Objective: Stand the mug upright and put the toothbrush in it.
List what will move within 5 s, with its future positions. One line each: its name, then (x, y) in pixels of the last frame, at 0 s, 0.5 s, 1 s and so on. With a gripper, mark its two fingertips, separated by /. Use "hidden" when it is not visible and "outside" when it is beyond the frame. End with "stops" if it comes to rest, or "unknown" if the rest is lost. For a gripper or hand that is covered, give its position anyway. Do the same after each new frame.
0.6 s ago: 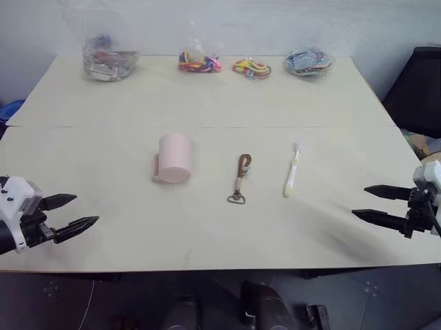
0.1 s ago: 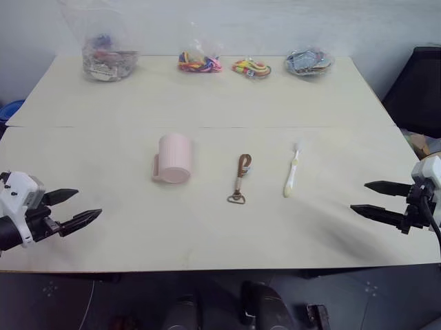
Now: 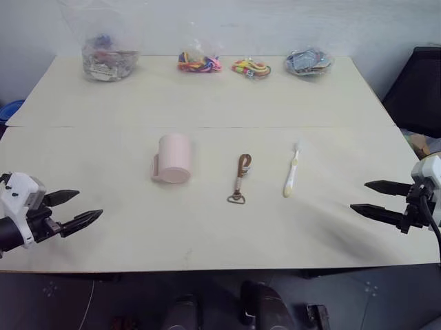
pink mug: (174, 159) (171, 159) (168, 160) (165, 160) (168, 159) (174, 158) (174, 157) (181, 156) (184, 154) (202, 143) (222, 141)
brown strap keychain: (240, 179) (238, 179) (236, 179) (232, 179) (270, 162) (344, 154) (356, 183) (363, 188) stops
left gripper: (80, 192)/(103, 210) (110, 184)/(127, 208) (139, 177)/(150, 206) (164, 170)/(170, 204) (181, 163)/(187, 196) (204, 153)/(213, 185) (196, 149)/(203, 174) (155, 155)/(155, 159) (169, 157)/(169, 160) (185, 141)/(185, 145) (199, 127)/(203, 130)
right gripper: (364, 184)/(350, 206) (316, 182)/(302, 198) (268, 180)/(254, 191) (228, 179)/(216, 184) (268, 162)/(263, 164) (340, 146)/(336, 148) (332, 160)/(327, 168) (275, 154)/(271, 180) (271, 157)/(268, 181) (279, 153)/(273, 175) (290, 151)/(280, 169)

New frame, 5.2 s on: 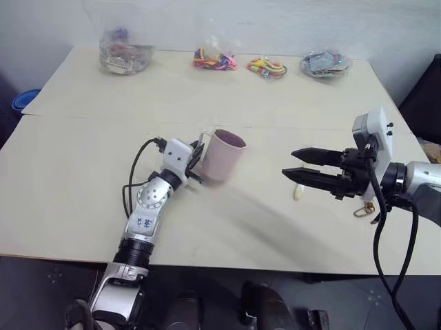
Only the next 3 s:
pink mug: (222, 155) (220, 167) (212, 168) (207, 168) (203, 169) (202, 169) (206, 169)
brown strap keychain: (368, 190) (366, 189) (356, 185) (349, 181) (347, 179) (347, 178) (352, 180)
white and yellow toothbrush: (304, 174) (301, 173) (295, 170) (295, 163) (235, 138) (191, 125) (204, 148)
left gripper: (201, 140)/(205, 144) (171, 162)/(196, 179) (175, 146)/(184, 177) (178, 132)/(177, 172) (158, 129)/(163, 167) (142, 128)/(150, 164) (139, 133)/(146, 167)
right gripper: (291, 153)/(282, 171) (294, 151)/(285, 168) (290, 154)/(285, 162) (288, 157)/(285, 160) (231, 129)/(224, 132) (198, 108)/(189, 114) (249, 115)/(240, 136)

